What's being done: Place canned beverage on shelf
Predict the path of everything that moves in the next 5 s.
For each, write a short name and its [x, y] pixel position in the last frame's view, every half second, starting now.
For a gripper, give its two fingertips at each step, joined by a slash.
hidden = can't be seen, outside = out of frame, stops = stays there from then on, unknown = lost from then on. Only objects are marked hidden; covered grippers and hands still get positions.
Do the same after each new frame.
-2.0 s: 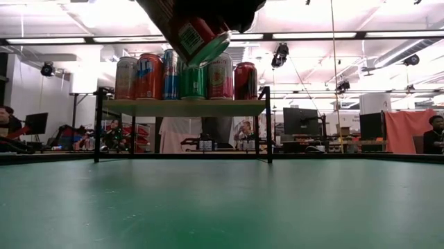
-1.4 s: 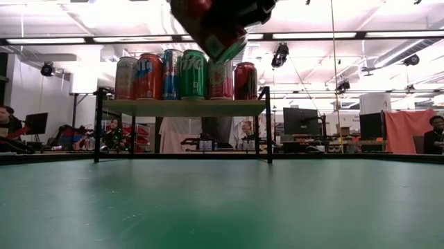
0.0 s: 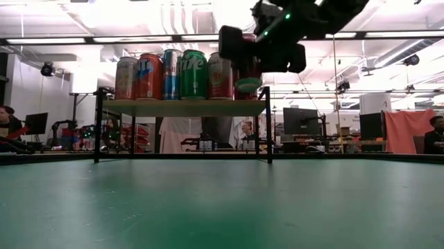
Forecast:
dark red soda can: [247, 63] [248, 70] [249, 72] stops
robot's left gripper: outside outside outside outside outside outside outside outside outside outside [138, 12]/[129, 0]
robot's right gripper: [234, 64]/[256, 68] [236, 73]/[258, 76] [239, 77]/[260, 80] [239, 80]/[261, 81] [240, 81]/[265, 82] [240, 82]/[265, 82] [240, 83]/[265, 81] [235, 74]/[260, 72] [235, 66]/[260, 62] [233, 52]/[259, 49] [228, 11]/[249, 14]

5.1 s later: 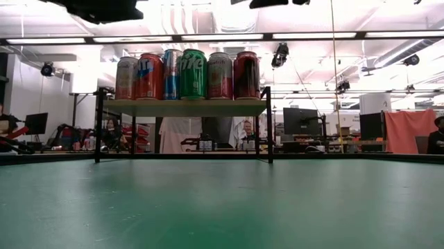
robot's left gripper: [142, 14]/[134, 4] [170, 50]/[171, 51] [191, 71]/[191, 71] [197, 77]/[197, 77] [199, 79]/[199, 79] [199, 77]/[199, 77] [200, 72]/[200, 72] outside outside outside [85, 0]/[85, 0]
robot's right gripper: [231, 5]/[248, 8] [244, 16]/[244, 16] [249, 41]/[249, 41] [249, 45]/[249, 45] [250, 45]/[250, 45] [250, 45]/[250, 45] [250, 45]/[250, 45] [245, 50]/[245, 50] [254, 23]/[254, 23] [285, 10]/[285, 10] [306, 25]/[306, 25]

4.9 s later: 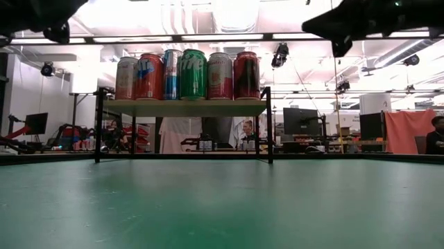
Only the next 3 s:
robot's left gripper: outside [87, 8]/[87, 8] [84, 8]/[84, 8] [93, 23]/[93, 23] stops
robot's right gripper: [301, 24]/[301, 24] [337, 40]/[337, 40] [344, 59]/[344, 59] [343, 73]/[343, 73] stops

